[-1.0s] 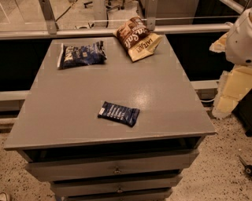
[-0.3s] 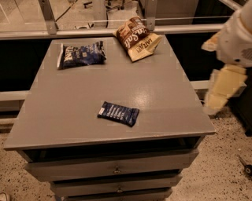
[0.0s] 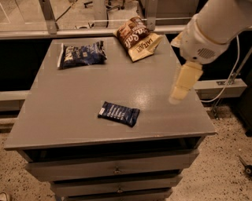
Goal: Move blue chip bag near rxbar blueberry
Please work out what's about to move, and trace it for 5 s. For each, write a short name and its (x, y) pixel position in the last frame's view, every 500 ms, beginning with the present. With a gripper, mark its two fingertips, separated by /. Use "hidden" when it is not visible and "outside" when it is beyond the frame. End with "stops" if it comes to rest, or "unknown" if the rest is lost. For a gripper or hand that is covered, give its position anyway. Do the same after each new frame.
blue chip bag: (82, 55) (82, 55) (82, 55) (82, 55) (82, 55) (82, 55) (82, 55) (82, 55) (83, 53) (87, 54) (90, 56)
robot gripper with yellow fingers: (174, 102)/(171, 44) (149, 88)/(150, 36) (146, 86)/(148, 33) (135, 81)/(141, 32) (118, 73)/(127, 31) (103, 69)/(113, 34) (90, 66)/(106, 36) (84, 62)/(97, 40) (88, 56)/(92, 47) (93, 49)/(96, 44) (96, 51)/(99, 44)

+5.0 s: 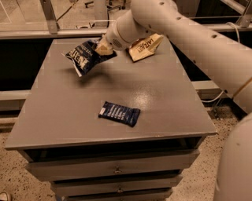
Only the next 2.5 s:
blue chip bag: (90, 56) (92, 69) (96, 84) (98, 89) (103, 87) (103, 87)
robot gripper with yellow fingers: (96, 51)/(99, 44) (99, 63)/(102, 55) (102, 77)/(105, 68) (109, 88)/(111, 74) (119, 99)/(119, 69) (140, 97)/(141, 54)

